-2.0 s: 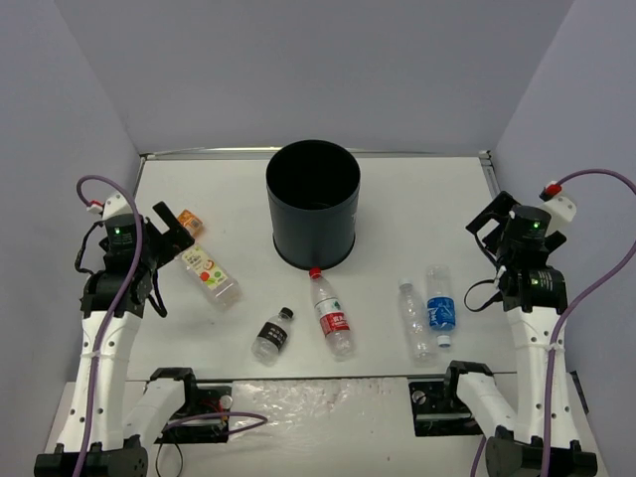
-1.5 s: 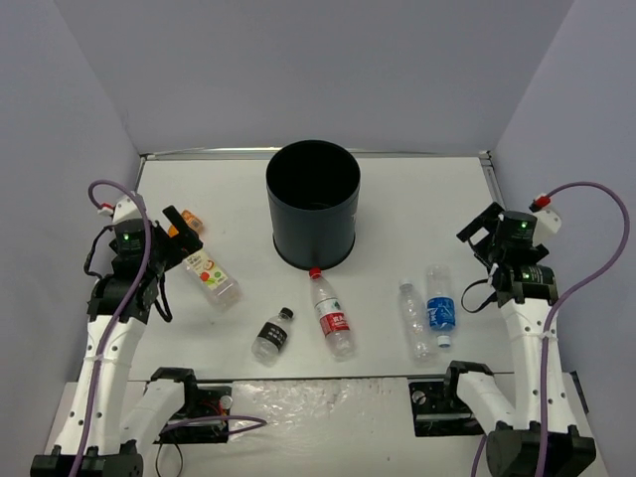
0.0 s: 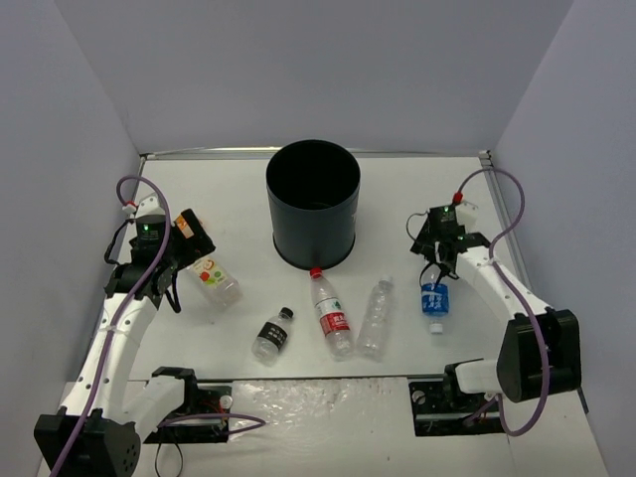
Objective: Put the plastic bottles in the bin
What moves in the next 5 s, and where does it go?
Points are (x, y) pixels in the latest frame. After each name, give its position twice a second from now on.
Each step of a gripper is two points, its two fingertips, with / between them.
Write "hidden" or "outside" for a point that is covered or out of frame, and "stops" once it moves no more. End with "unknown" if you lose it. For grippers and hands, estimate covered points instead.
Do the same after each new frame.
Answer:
blue-label water bottle: (434, 293) (370, 135) (295, 188) (320, 208) stops
clear unlabelled bottle: (377, 318) (392, 321) (413, 325) (414, 326) (402, 325) (389, 271) (367, 200) (327, 190) (312, 185) stops
robot's left gripper: (175, 257)/(209, 239) (176, 257)/(209, 239) (177, 258)/(211, 241) (177, 257)/(210, 240) (176, 257)/(210, 240) (176, 258)/(210, 240) (177, 257)/(210, 240) (174, 259)/(208, 241) (168, 235)/(203, 217) (176, 208)/(206, 210) (176, 217)/(204, 225)
robot's right gripper: (422, 250)/(444, 260) (340, 81)/(368, 84) (268, 125)/(304, 122) (428, 176)/(467, 197) (390, 295)/(424, 309) (375, 296)/(391, 300) (363, 129)/(383, 131) (290, 148)/(323, 142) (325, 131)/(367, 126) (375, 163)/(418, 167) (389, 161)/(432, 165)

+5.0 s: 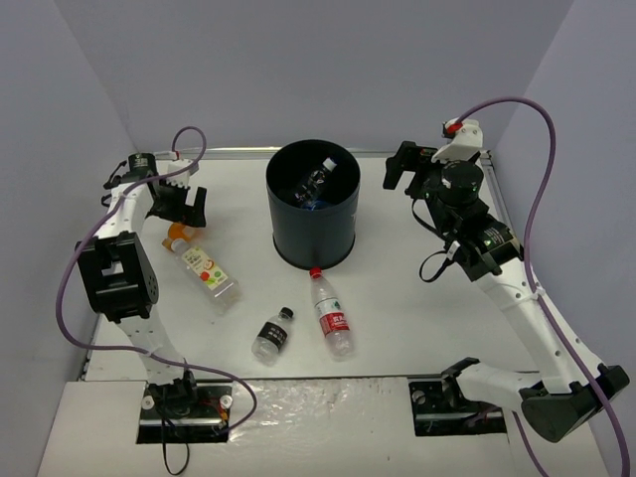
clear unlabelled bottle: (312, 185) (312, 185) (312, 185) (311, 185) (307, 187) (300, 189) stops
small orange bottle: (183, 230) (183, 231) (196, 192) (270, 145) (325, 182) (327, 203) (327, 202) stops
red-label water bottle: (331, 314) (331, 314) (331, 314) (331, 314) (331, 314) (331, 314) (329, 307) (315, 206) (327, 151) (339, 186) (340, 199)
robot's left gripper: (178, 218)/(206, 225) (179, 228)/(200, 235) (171, 191)/(190, 192) (287, 113)/(311, 119) (304, 138)/(342, 147) (180, 167)/(228, 159) (146, 256)/(186, 236) (129, 270)/(161, 244) (138, 276)/(166, 251) (154, 271)/(180, 247) (176, 260)/(188, 249)
robot's right gripper: (388, 160)/(431, 164) (390, 162)/(433, 165) (391, 206)/(432, 209) (399, 237)/(437, 242) (361, 274)/(396, 270) (315, 311)/(349, 298) (315, 312)/(330, 305) (309, 187)/(328, 180) (311, 159)/(340, 149) (313, 162)/(350, 147) (347, 175)/(388, 162)

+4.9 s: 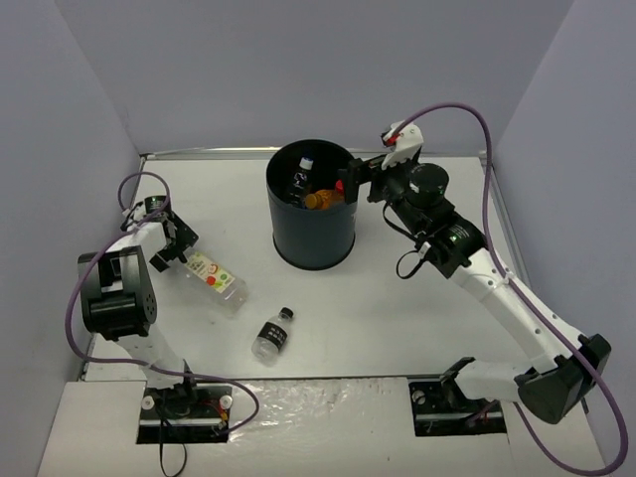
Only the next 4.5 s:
apple-label juice bottle: (214, 277) (211, 247) (212, 175) (290, 178) (305, 179) stops
small black-label bottle: (272, 336) (272, 336) (272, 336) (272, 336) (272, 336) (272, 336) (274, 336) (294, 266) (314, 213) (331, 181)
robot's left gripper: (169, 264)/(189, 245) (167, 242)/(177, 233) (164, 120)/(175, 110) (284, 95)/(298, 90) (268, 93)/(311, 87) (148, 211)/(191, 193) (146, 250)/(185, 230) (149, 257)/(188, 237) (154, 254)/(192, 235) (153, 253)/(191, 234)
robot's right gripper: (340, 170)/(381, 156) (377, 198)/(418, 191) (407, 214)/(447, 211) (396, 216)/(437, 214) (365, 231)/(401, 219) (274, 310)/(311, 297) (257, 321)/(291, 320) (273, 296)/(292, 294) (353, 127)/(373, 131) (327, 151)/(366, 150)

